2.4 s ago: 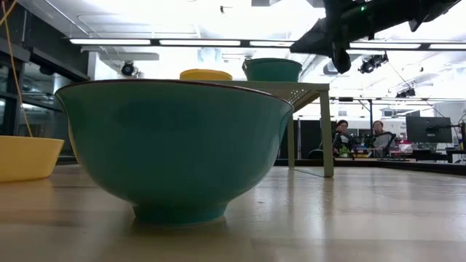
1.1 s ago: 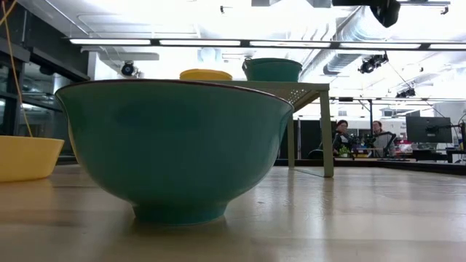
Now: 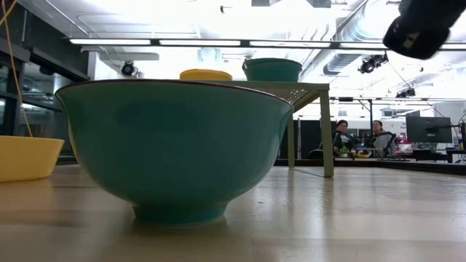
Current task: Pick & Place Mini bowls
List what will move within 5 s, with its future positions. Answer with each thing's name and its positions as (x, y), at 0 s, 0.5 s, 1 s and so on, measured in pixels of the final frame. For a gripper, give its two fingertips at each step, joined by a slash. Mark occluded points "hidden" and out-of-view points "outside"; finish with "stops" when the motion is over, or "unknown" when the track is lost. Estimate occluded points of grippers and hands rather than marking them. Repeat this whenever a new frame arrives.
robot's left gripper: outside outside outside outside (164, 28)/(163, 2) (150, 73)/(157, 50) (145, 103)/(153, 81) (146, 107)/(157, 84) (148, 118)/(161, 97) (132, 127)/(143, 108) (134, 151)/(146, 134)
robot's right gripper: (404, 30)/(404, 30) (423, 32)/(423, 32) (451, 71)/(451, 71) outside outside (463, 90)/(463, 90) (449, 77)/(449, 77) (440, 67)/(440, 67) (441, 66)/(441, 66) stops

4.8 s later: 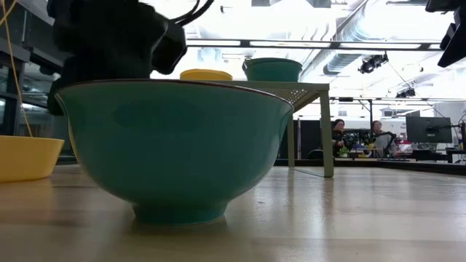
green ceramic bowl: (175, 149) (175, 149) (210, 121) (255, 85) (277, 93) (279, 118) (272, 126) (264, 134) (275, 111) (277, 107) (278, 103)
robot's left gripper: (130, 141)/(142, 123) (131, 151)/(142, 135) (138, 143)/(138, 142) (214, 95)/(215, 95) (234, 90)/(234, 90) (235, 118)/(235, 118) (219, 131)/(219, 131) (223, 127)/(223, 127) (233, 116)/(233, 116) (236, 112)/(236, 112) (244, 111)/(245, 109)
robot's right gripper: (443, 66)/(443, 66) (443, 65)/(443, 65) (443, 65)/(443, 65) outside outside (417, 83)/(368, 76) (402, 108)/(358, 98) (381, 86)/(337, 71) (383, 95)/(342, 81) (364, 85)/(361, 84) (359, 87)/(359, 87)

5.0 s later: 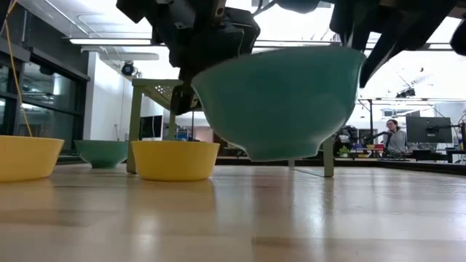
green ceramic bowl: (278, 103) (309, 129) (313, 79) (316, 28) (318, 15) (301, 7) (287, 16) (273, 54) (272, 61) stops
robot's left gripper: (244, 111)/(245, 109) (245, 117)/(248, 108) (256, 57)/(259, 47) (249, 6)/outside outside outside outside outside outside outside outside
robot's right gripper: (359, 87)/(359, 87) (384, 100)/(384, 100) (369, 51)/(369, 51) outside outside outside (296, 3)/(296, 3) (277, 43)/(277, 43) (277, 50)/(277, 50) stops

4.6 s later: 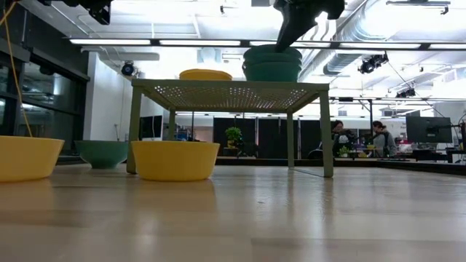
yellow mini bowl: (175, 160) (175, 160) (175, 160) (175, 160) (175, 160) (175, 160) (175, 160) (175, 160) (180, 160) (183, 138) (173, 84)
robot's right gripper: (279, 51)/(278, 51) (279, 51)/(277, 50) (272, 32)/(270, 31) outside outside (227, 14)/(224, 22) (197, 102)/(195, 101) (194, 145)/(191, 140) (195, 162)/(192, 157) (198, 163)/(197, 163) (192, 93)/(192, 93)

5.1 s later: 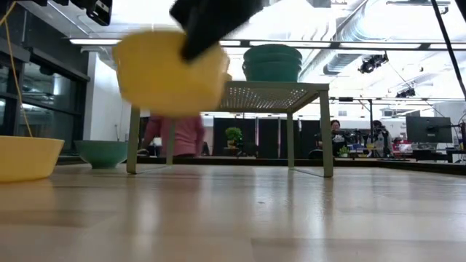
yellow mini bowl: (171, 73) (184, 64) (198, 56) (208, 51) (207, 59) (206, 67) (206, 71) (206, 71) (206, 71) (206, 78) (206, 78)
robot's right gripper: (187, 59)/(187, 59) outside (194, 21)/(194, 21) (206, 50)/(206, 50) (204, 65)/(204, 65) (199, 61)/(200, 62) (198, 41)/(200, 42) (198, 46)/(198, 46) (202, 61)/(202, 61) (200, 62)/(200, 62) (224, 5)/(224, 5)

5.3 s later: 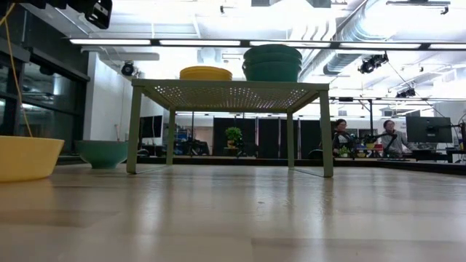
robot's left gripper: outside outside outside (133, 7)/(129, 0) (134, 9)/(130, 2) (134, 10)/(131, 4) (136, 14)/(134, 8) (136, 21)/(136, 16) (119, 20)/(120, 17) (110, 8)/(111, 5) outside
robot's right gripper: outside (311, 3)/(311, 3) (328, 24)/(328, 24) (351, 26)/(351, 26) (365, 36)/(365, 36) (370, 49)/(370, 49) (373, 70)/(373, 70) stops

